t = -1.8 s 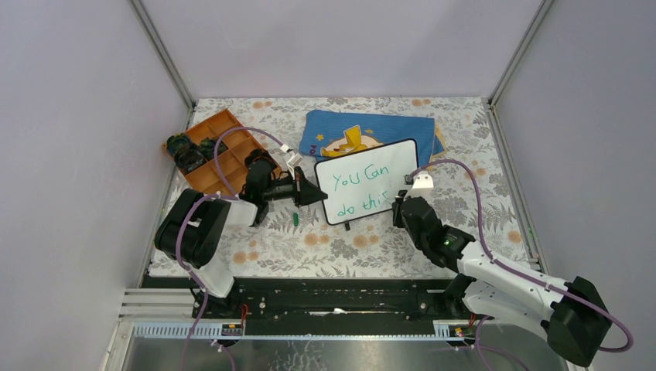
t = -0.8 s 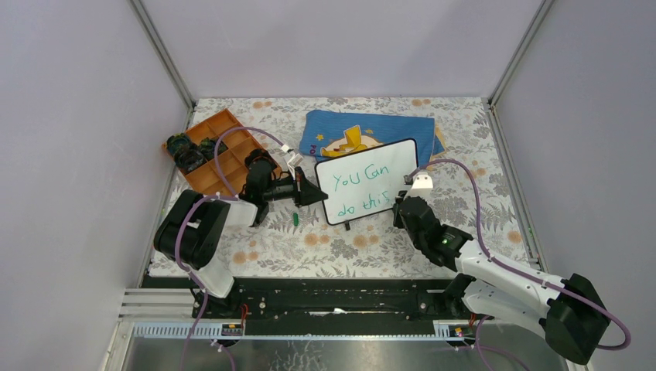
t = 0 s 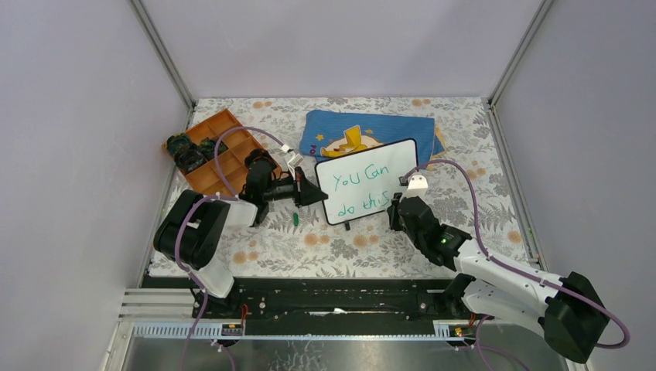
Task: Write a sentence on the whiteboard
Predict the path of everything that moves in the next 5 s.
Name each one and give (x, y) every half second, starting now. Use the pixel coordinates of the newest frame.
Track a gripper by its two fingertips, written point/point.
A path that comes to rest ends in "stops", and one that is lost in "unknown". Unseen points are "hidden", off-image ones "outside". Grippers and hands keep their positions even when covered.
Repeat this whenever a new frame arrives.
white marker pen: (394, 205) (405, 207) (414, 210) (413, 208) (411, 207) (409, 207) stops
robot's right gripper: (390, 208)/(392, 208) (402, 208)/(405, 208) (413, 210)/(415, 210) (412, 206)/(414, 206) (411, 205)/(413, 205) (409, 206)/(411, 206) stops

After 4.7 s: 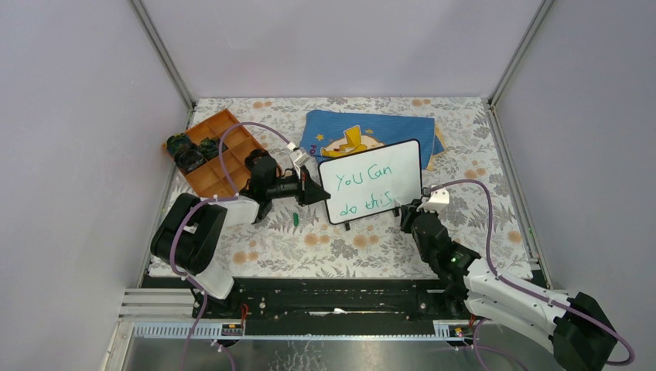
white marker pen: (404, 207) (404, 207) (404, 207) (405, 206) (406, 201) (404, 204) (405, 204) (401, 200) (396, 194) (390, 187) (394, 186)
robot's left gripper: (330, 193)/(330, 194) (330, 194)/(331, 194) (330, 194)/(331, 194) (330, 194)/(331, 194) (330, 194)/(331, 194) (329, 195)/(329, 195) (319, 205)/(323, 209) (301, 190)/(315, 199) (237, 181)/(262, 173) (237, 192)/(262, 181) (261, 204)/(285, 199)
robot's right gripper: (404, 206)/(406, 206) (404, 205)/(406, 206) (404, 206)/(407, 206) (406, 206)/(408, 206) (407, 198)/(409, 199) (403, 202)/(406, 202) (404, 202)/(406, 202) (404, 203)/(406, 203) (407, 199)/(409, 199) (390, 183)/(392, 182) (395, 183)/(397, 182)

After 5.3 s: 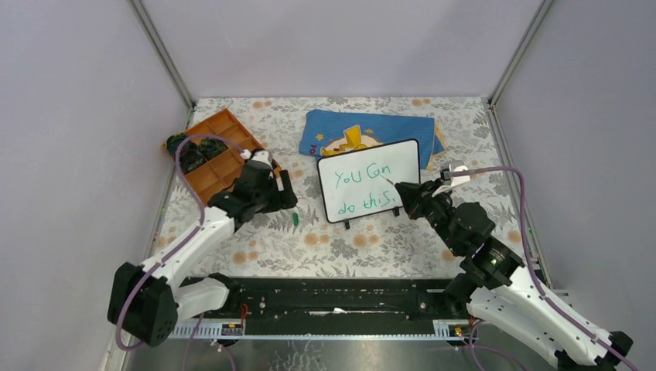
white marker pen: (396, 185) (404, 184) (410, 184) stops
robot's left gripper: (273, 203)/(297, 199) (282, 214)/(305, 210) (288, 215)/(303, 213) (291, 215)/(302, 214) (293, 215)/(299, 214) (293, 218)/(298, 217) (293, 218)/(298, 217) (293, 218)/(297, 218) (294, 219)/(296, 218) (295, 221)/(297, 220) (287, 223)/(303, 216)
robot's right gripper: (398, 183)/(400, 183) (406, 183)/(408, 182) (412, 183)/(415, 183) stops

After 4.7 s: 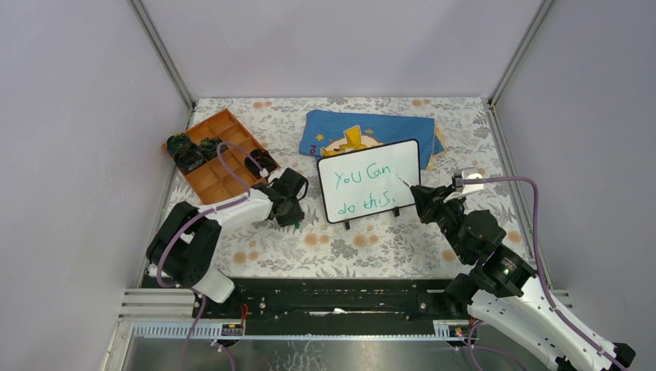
robot's left gripper: (293, 222)/(299, 219) (284, 222)/(301, 216) (269, 212)/(295, 203) (270, 214)/(295, 205) (279, 222)/(301, 215) (286, 223)/(303, 217) (287, 222)/(299, 219) (288, 222)/(298, 219) stops

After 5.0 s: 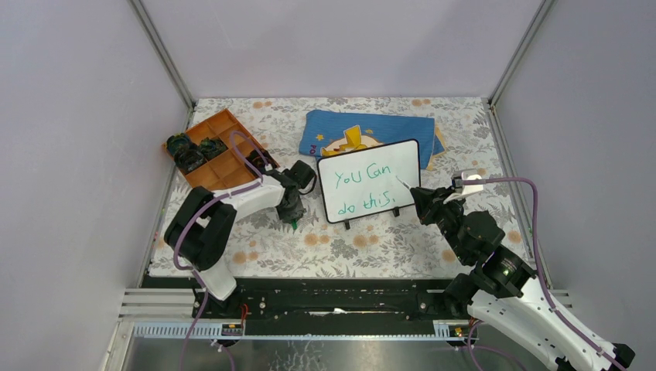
white marker pen: (410, 189) (410, 189) (402, 182) (384, 171) (373, 172) (361, 173) (339, 181) (321, 189) (327, 179) (322, 176) (317, 173)
green marker cap: (294, 223) (293, 222) (289, 204) (288, 178) (290, 162) (293, 146) (289, 137) (277, 134) stops
robot's left gripper: (293, 222)/(296, 221) (292, 224)/(295, 223) (284, 201)/(286, 199) (295, 156)/(297, 156) (288, 124)/(289, 124) (295, 130)/(295, 130) (288, 132)/(287, 132) (273, 128)/(271, 128) stops
robot's right gripper: (413, 188)/(415, 187) (413, 188)/(415, 187) (408, 186)/(411, 185) (370, 148)/(372, 147) (341, 158)/(344, 156) (382, 170)/(384, 168) (343, 177)/(345, 175) (326, 189)/(328, 186) (328, 182)/(331, 179) (322, 179)/(325, 176) (320, 175)/(323, 172)

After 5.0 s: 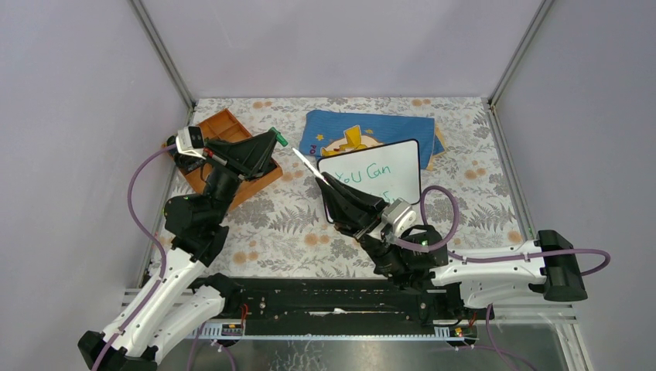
white marker pen: (317, 173) (312, 171) (310, 170) (309, 169) (306, 167) (305, 165) (308, 163) (311, 161) (315, 160) stops
green marker cap: (279, 136) (280, 138) (281, 138) (281, 139) (282, 140) (284, 140) (288, 138) (292, 135) (295, 133) (297, 135) (300, 139)
robot's left gripper: (277, 130)/(275, 130) (278, 132)/(276, 132) (278, 133)/(277, 133) (279, 134)/(278, 133) (282, 136)/(281, 135) (285, 135)/(283, 135) (290, 133)/(289, 132) (293, 131)/(292, 130) (300, 135)/(297, 134) (301, 133)/(294, 131) (302, 127)/(299, 126)
robot's right gripper: (320, 175)/(323, 172) (318, 172)/(320, 170) (315, 174)/(318, 171) (314, 173)/(316, 170) (310, 169)/(313, 166) (307, 165)/(310, 163) (309, 162)/(312, 160) (313, 161)/(316, 159) (317, 160)/(320, 158) stops

